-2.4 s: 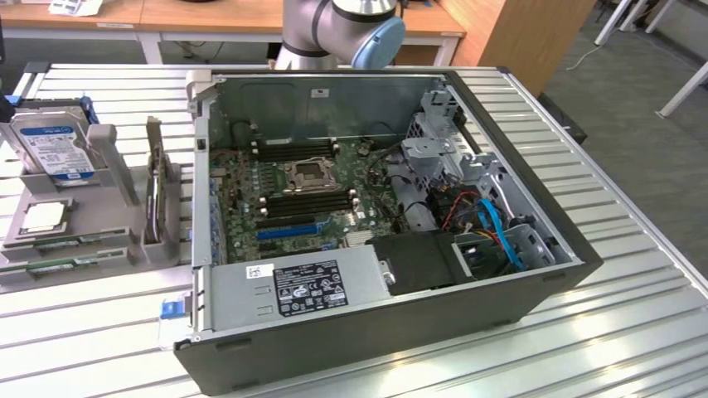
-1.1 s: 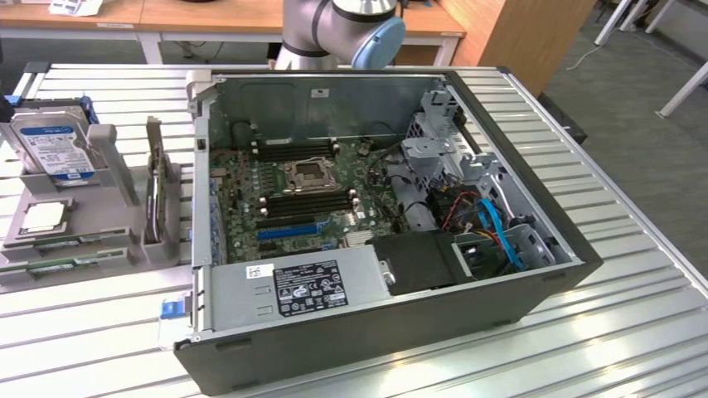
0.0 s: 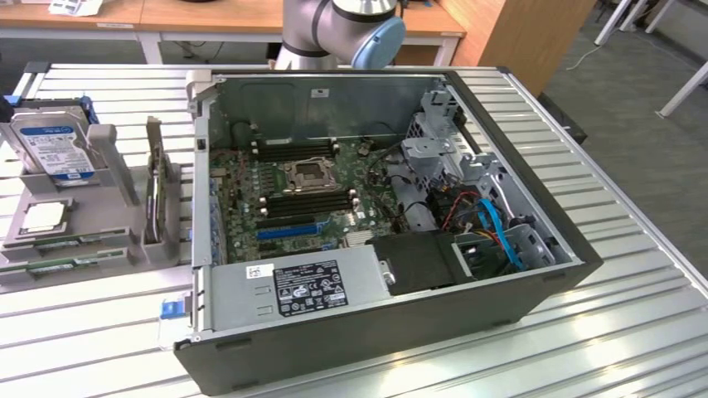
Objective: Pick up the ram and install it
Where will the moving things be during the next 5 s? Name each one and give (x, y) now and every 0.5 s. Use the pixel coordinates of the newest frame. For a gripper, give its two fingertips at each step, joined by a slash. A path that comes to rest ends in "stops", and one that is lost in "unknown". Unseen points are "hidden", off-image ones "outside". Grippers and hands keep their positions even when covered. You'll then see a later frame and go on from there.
black two-finger gripper: (1, 122)/(7, 112) (1, 122)/(7, 112) (1, 123)/(7, 112) (1, 124)/(7, 113) (1, 125)/(8, 113) (1, 127)/(8, 114) (2, 129)/(9, 115) (4, 135)/(11, 118) (9, 145)/(17, 129) (17, 159)/(25, 143) (19, 163)/(28, 147)

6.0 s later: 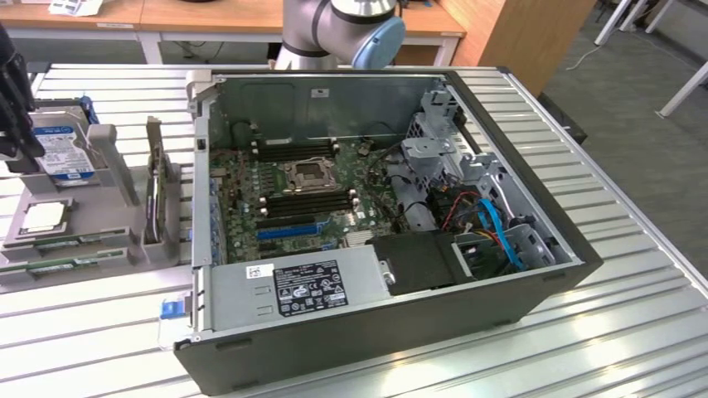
black two-finger gripper: (24, 171)/(33, 155) (27, 176)/(36, 159) (30, 180)/(38, 163) (33, 184)/(42, 168) (37, 189)/(45, 172) (40, 193)/(48, 175) (43, 197)/(50, 179) (46, 201)/(52, 183) (49, 205)/(55, 187) (51, 209)/(58, 191) (53, 212)/(60, 194)

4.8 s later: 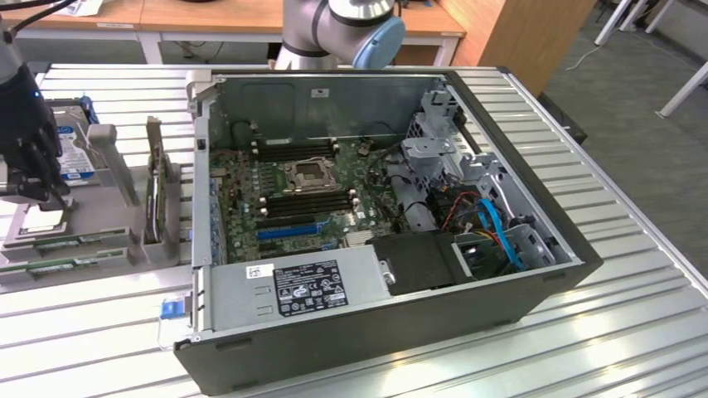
black two-finger gripper: (53, 211)/(60, 193) (52, 213)/(59, 195) (52, 215)/(59, 196) (51, 216)/(58, 198) (50, 218)/(58, 200) (49, 221)/(57, 202) (48, 225)/(56, 206) (47, 229)/(55, 209) (46, 232)/(53, 212) (45, 236)/(52, 216) (44, 238)/(51, 218)

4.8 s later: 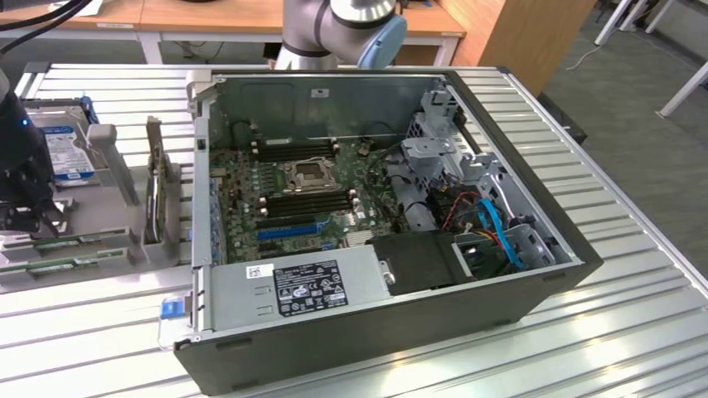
black two-finger gripper: (44, 238)/(51, 218) (44, 239)/(51, 219) (44, 240)/(51, 220) (44, 242)/(51, 222) (45, 244)/(52, 224) (47, 247)/(54, 227) (49, 250)/(56, 229) (51, 254)/(58, 232) (53, 255)/(60, 233) (55, 257)/(61, 235) (57, 260)/(63, 238)

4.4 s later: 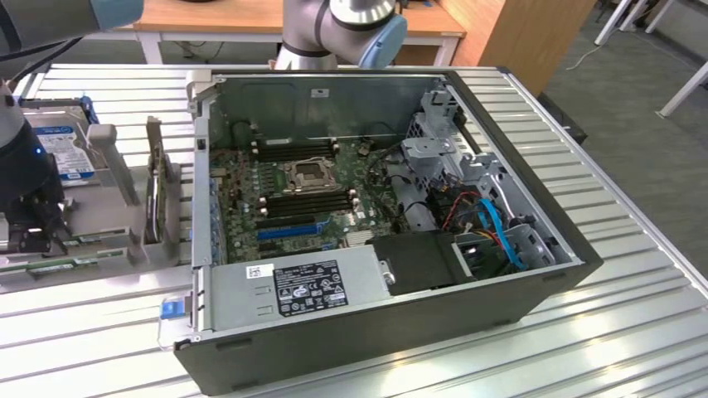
black two-finger gripper: (54, 256)/(61, 234) (56, 259)/(63, 237) (59, 262)/(65, 240) (61, 265)/(66, 243) (62, 267)/(67, 244) stops

